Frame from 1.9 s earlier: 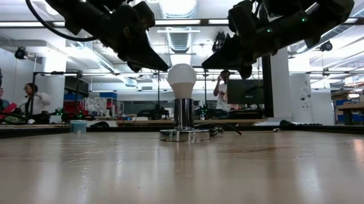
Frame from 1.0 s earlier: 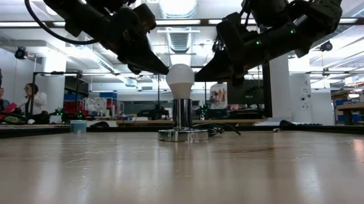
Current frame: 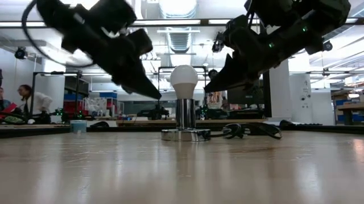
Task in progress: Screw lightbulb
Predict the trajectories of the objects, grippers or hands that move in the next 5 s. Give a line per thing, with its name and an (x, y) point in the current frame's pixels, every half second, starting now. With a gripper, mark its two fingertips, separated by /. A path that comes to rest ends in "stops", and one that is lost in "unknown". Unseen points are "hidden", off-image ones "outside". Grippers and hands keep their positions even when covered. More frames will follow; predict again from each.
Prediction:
robot's left gripper: (161, 98)/(161, 98) (171, 111)/(172, 110) (181, 123)/(184, 123) (181, 127)/(182, 128) (181, 129)/(182, 130) (180, 128)/(182, 128) (176, 119)/(178, 118) (161, 91)/(161, 91) (174, 79)/(174, 79) (181, 77)/(181, 77) (180, 79)/(180, 79)
robot's right gripper: (206, 89)/(206, 89) (198, 93)/(199, 94) (189, 92)/(196, 97) (184, 90)/(189, 93) (181, 97)/(184, 99) (193, 96)/(197, 100) (205, 93)/(209, 97) (208, 85)/(209, 86) (198, 65)/(198, 65) (197, 75)/(197, 75) (197, 79)/(197, 79)

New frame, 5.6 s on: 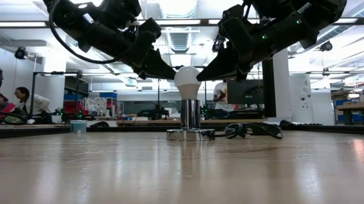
robot's left gripper: (179, 79)/(179, 79) (177, 80)/(177, 80) (168, 86)/(168, 86) (176, 73)/(176, 73) (174, 74)/(174, 74) (171, 81)/(171, 81) (176, 83)/(176, 83) (163, 92)/(163, 92) (176, 79)/(176, 79) (173, 83)/(173, 83) (177, 76)/(177, 76)
robot's right gripper: (198, 80)/(198, 80) (200, 82)/(200, 82) (203, 88)/(203, 88) (196, 68)/(196, 68) (200, 75)/(200, 75) (198, 71)/(198, 71) (200, 78)/(200, 78) (202, 77)/(202, 77) (194, 65)/(194, 65) (197, 69)/(197, 69) (196, 67)/(196, 67)

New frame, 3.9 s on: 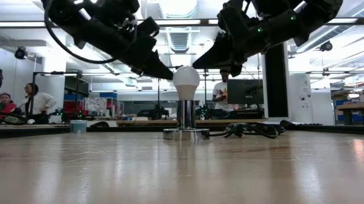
robot's left gripper: (175, 79)/(175, 79) (175, 80)/(175, 80) (176, 78)/(176, 78) (176, 79)/(176, 79) (175, 78)/(175, 78) (176, 75)/(176, 75) (176, 69)/(176, 69) (176, 76)/(176, 76) stops
robot's right gripper: (194, 65)/(194, 65) (197, 69)/(197, 69) (196, 67)/(196, 67) (198, 71)/(198, 71) (197, 68)/(197, 68) (203, 77)/(203, 77) (201, 71)/(201, 71) (198, 76)/(198, 76) (199, 78)/(199, 78) (197, 70)/(197, 70) (198, 73)/(198, 73)

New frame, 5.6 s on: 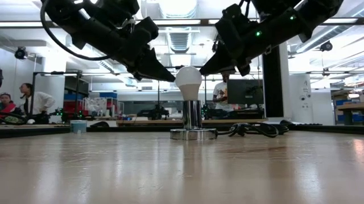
chrome lamp base with cord: (193, 124) (187, 124) (187, 124) (186, 124) (185, 124) (185, 124) (185, 124) (185, 124) (188, 124) stops
robot's left gripper: (174, 81)/(174, 81) (175, 79)/(175, 79) (177, 75)/(177, 75) (176, 76)/(176, 76) (176, 75)/(176, 75) (176, 75)/(176, 75) (176, 75)/(176, 75) (176, 75)/(176, 75) (177, 74)/(177, 74) stops
robot's right gripper: (200, 71)/(200, 71) (199, 66)/(199, 66) (199, 74)/(199, 74) (200, 74)/(200, 74) (200, 73)/(200, 73) (200, 73)/(200, 73) (200, 73)/(200, 73) (200, 73)/(200, 73) (203, 76)/(203, 76) (202, 69)/(202, 69) (199, 61)/(199, 61)

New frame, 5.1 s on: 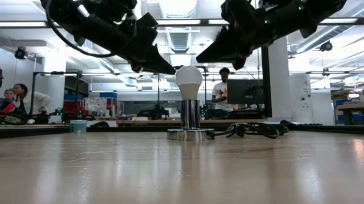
robot's left gripper: (175, 72)/(175, 72) (179, 73)/(179, 73) (180, 74)/(180, 74) (180, 75)/(180, 75) (177, 77)/(177, 77) (175, 73)/(175, 73) (175, 73)/(175, 73) (174, 74)/(176, 71) (178, 67)/(179, 65) (182, 81)/(182, 81) (182, 82)/(182, 82)
robot's right gripper: (198, 60)/(198, 60) (197, 65)/(197, 65) (197, 67)/(197, 67) (199, 69)/(199, 69) (201, 72)/(201, 72) (200, 70)/(200, 70) (200, 67)/(200, 67) (199, 58)/(199, 58) (197, 68)/(197, 68) (198, 68)/(198, 68) (201, 74)/(201, 74)

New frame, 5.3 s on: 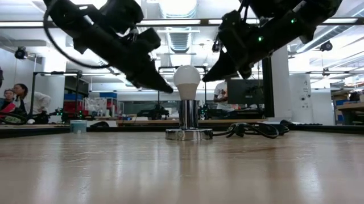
robot's left gripper: (172, 92)/(172, 92) (169, 81)/(169, 81) (177, 73)/(177, 73) (176, 75)/(176, 75) (172, 77)/(172, 77) (174, 73)/(174, 73) (179, 75)/(179, 75) (177, 75)/(177, 75) (169, 71)/(169, 71) (174, 72)/(174, 72) (177, 75)/(177, 75)
robot's right gripper: (204, 80)/(204, 80) (206, 73)/(206, 73) (197, 65)/(197, 65) (199, 72)/(199, 72) (200, 69)/(200, 69) (198, 60)/(198, 60) (197, 71)/(197, 71) (200, 73)/(200, 73) (200, 68)/(200, 68) (194, 58)/(194, 58) (193, 72)/(193, 72)

